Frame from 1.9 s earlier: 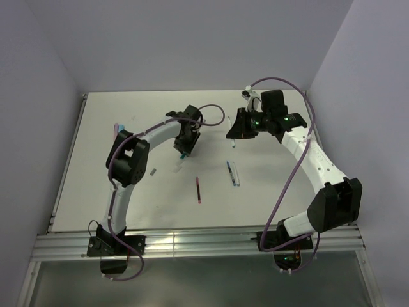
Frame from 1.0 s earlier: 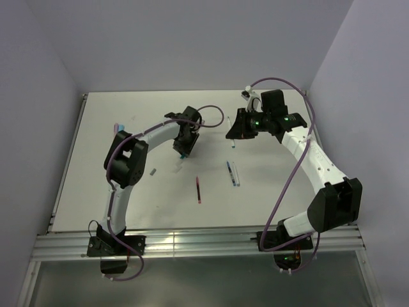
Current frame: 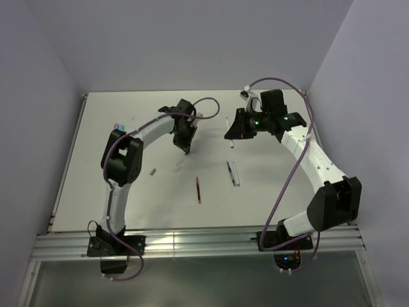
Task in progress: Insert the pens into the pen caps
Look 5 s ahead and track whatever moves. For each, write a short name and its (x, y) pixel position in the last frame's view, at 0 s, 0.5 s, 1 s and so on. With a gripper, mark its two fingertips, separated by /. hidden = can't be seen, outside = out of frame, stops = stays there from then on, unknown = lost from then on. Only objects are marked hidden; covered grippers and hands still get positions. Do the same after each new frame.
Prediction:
teal pen cap: (187, 152) (170, 79) (178, 93) (183, 98) (189, 104) (190, 106) (190, 106) (190, 106) (190, 107) (190, 106) (192, 109)
white marker pen: (229, 133) (219, 124) (206, 118) (202, 122) (197, 125) stops
robot's left gripper: (187, 151)/(188, 151) (171, 78)/(171, 78) (177, 91)/(177, 91) (182, 95)/(182, 94) (190, 103)/(190, 103) (191, 104)/(191, 104) (190, 102)/(190, 102) (190, 105)/(190, 105) stops
robot's right gripper: (226, 137)/(227, 137) (213, 129)/(214, 129) (200, 124)/(202, 123) (193, 130)/(195, 129) (191, 133)/(193, 133) stops

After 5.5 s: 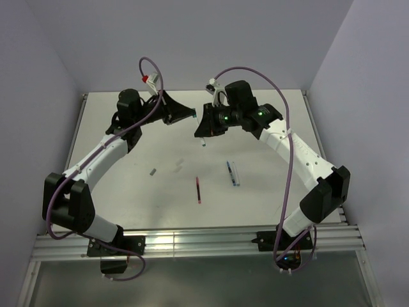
teal pen cap: (194, 113) (192, 102) (190, 100) (190, 98) (192, 97) (195, 91) (196, 83) (199, 71) (203, 59) (201, 71) (196, 82)
white marker pen: (199, 129) (196, 118) (195, 115) (195, 114) (197, 112) (197, 107) (195, 99) (197, 86) (201, 74) (198, 87) (194, 98)
robot's left gripper: (194, 112)/(194, 112) (192, 101)/(192, 101) (191, 100)/(191, 99) (191, 99)/(191, 99) (193, 99)/(193, 99) (196, 93)/(196, 93) (195, 86)/(195, 86) (195, 99)/(197, 102) (184, 100)/(186, 103) (176, 77)/(179, 86) (177, 76)/(179, 83)
robot's right gripper: (196, 135)/(198, 134) (191, 123)/(193, 123) (192, 120)/(193, 120) (190, 118)/(192, 118) (193, 119)/(194, 119) (193, 112)/(195, 111) (189, 105)/(190, 104) (193, 84)/(194, 82) (194, 78)/(195, 76) (193, 94)/(194, 92) (187, 107)/(188, 106)

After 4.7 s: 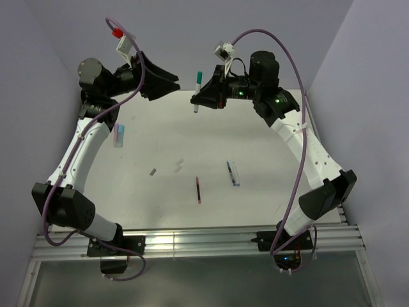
teal pen cap: (199, 77) (192, 86) (189, 91) (188, 94) (187, 96) (187, 97) (187, 98) (188, 100) stops
white marker pen: (197, 93) (191, 102) (188, 107) (188, 110) (187, 112) (188, 113) (188, 115) (190, 116) (193, 118) stops
robot's left gripper: (177, 77)/(179, 85) (180, 77)/(181, 84) (186, 82)/(187, 88) (191, 85)/(191, 90) (192, 89)/(192, 90) (192, 92)/(192, 93) (190, 91)/(190, 92) (190, 89)/(190, 89) (194, 97)/(194, 97) stops
robot's right gripper: (190, 100)/(191, 99) (185, 109)/(185, 108) (181, 115)/(182, 113) (181, 117)/(182, 116) (181, 119)/(182, 117) (183, 121)/(184, 119) (183, 121)/(183, 119) (183, 118)/(184, 116) (189, 123)/(189, 121) stops

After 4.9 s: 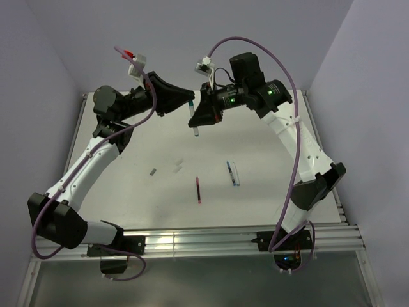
teal pen cap: (190, 101) (191, 104) (193, 109) (195, 112) (194, 113) (193, 108) (192, 108) (191, 108) (188, 109) (188, 110) (187, 115)
white marker pen: (193, 118) (194, 120) (198, 124) (201, 126) (202, 126) (198, 124) (193, 124) (190, 125) (189, 125) (189, 127) (189, 132)
robot's left gripper: (195, 96)/(195, 97) (196, 100)/(197, 101) (199, 107)/(199, 108) (200, 110)/(201, 110) (198, 111)/(198, 111) (197, 104)/(197, 105) (197, 103)/(197, 103) (194, 104)/(194, 104) (192, 104)/(192, 105) (191, 105)/(191, 105) (191, 110)/(191, 111)
robot's right gripper: (188, 123)/(189, 122) (189, 126)/(190, 124) (193, 130)/(194, 128) (198, 131)/(199, 129) (200, 130)/(201, 128) (194, 129)/(194, 127) (187, 128)/(187, 127) (185, 129)/(185, 127) (184, 130)/(184, 128) (184, 130)/(184, 129) (185, 136)/(185, 135)

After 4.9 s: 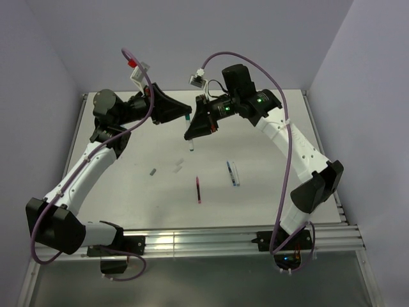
teal pen cap: (187, 114) (187, 115) (186, 116) (185, 114) (185, 113) (186, 113) (186, 111) (188, 111) (189, 108) (187, 103) (191, 89)
white marker pen: (189, 132) (190, 132) (191, 132) (192, 130) (193, 128) (194, 128) (194, 127) (194, 128) (191, 126) (191, 120) (193, 105)
robot's left gripper: (191, 110)/(191, 110) (191, 111)/(191, 111) (190, 112)/(190, 112) (188, 107)/(188, 108) (188, 108)/(188, 108) (189, 108)/(189, 108) (190, 106)/(190, 106) (191, 107)/(191, 107) (194, 104)/(194, 104) (191, 106)/(192, 109) (192, 131)/(190, 134)
robot's right gripper: (184, 136)/(185, 134) (185, 136)/(185, 135) (186, 136)/(186, 135) (188, 130)/(188, 129) (188, 131)/(189, 130) (189, 131)/(190, 130) (189, 129)/(190, 128) (189, 129)/(190, 128) (186, 126)/(186, 125) (185, 121)/(185, 120) (186, 102)/(186, 100)

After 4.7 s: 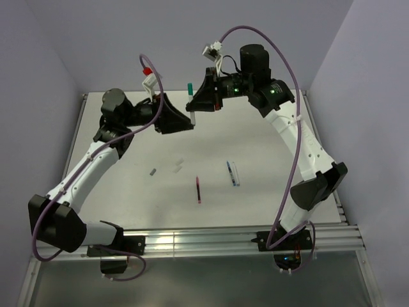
teal pen cap: (190, 89) (192, 89) (191, 87) (187, 82) (186, 81) (183, 83) (180, 84) (172, 84) (147, 94) (129, 112) (124, 121)
white marker pen: (192, 106) (194, 104) (193, 101) (187, 100) (184, 100) (181, 102) (179, 102) (171, 102) (145, 109) (128, 125) (124, 132)
robot's left gripper: (193, 123)/(193, 126) (181, 127)/(180, 130) (171, 123)/(172, 132) (175, 110)/(174, 117) (176, 106)/(176, 112) (181, 108)/(180, 113) (183, 112)/(183, 112) (173, 110)/(173, 110) (143, 117)/(143, 117) (128, 136)/(128, 136) (125, 141)/(125, 141)
robot's right gripper: (186, 108)/(186, 106) (189, 105)/(189, 102) (188, 102)/(188, 100) (180, 99)/(180, 98) (177, 100)/(177, 99) (174, 103)/(174, 102) (173, 104)/(173, 103) (178, 114)/(179, 108) (193, 114)/(201, 107) (197, 115)/(206, 108) (197, 115)/(206, 108)

